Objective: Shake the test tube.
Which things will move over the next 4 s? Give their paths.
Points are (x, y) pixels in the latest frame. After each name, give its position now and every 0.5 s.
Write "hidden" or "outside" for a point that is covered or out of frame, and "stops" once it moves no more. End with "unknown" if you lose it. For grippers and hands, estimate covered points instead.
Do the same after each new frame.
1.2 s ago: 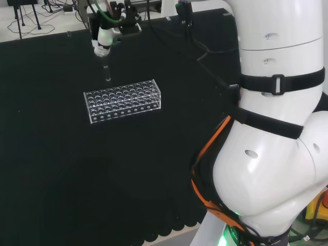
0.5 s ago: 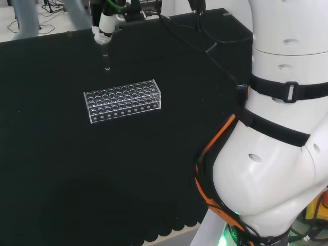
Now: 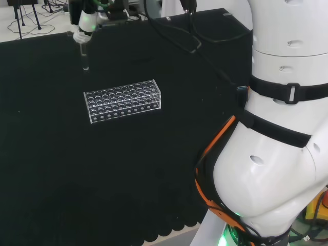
clear glass test tube: (84, 53) (107, 53) (134, 51) (135, 50) (108, 49) (89, 49) (92, 50) (103, 50) (114, 50)
robot's hand: (86, 35) (101, 37) (139, 34) (137, 33) (109, 33) (83, 31) (103, 36) (134, 32) (128, 33)

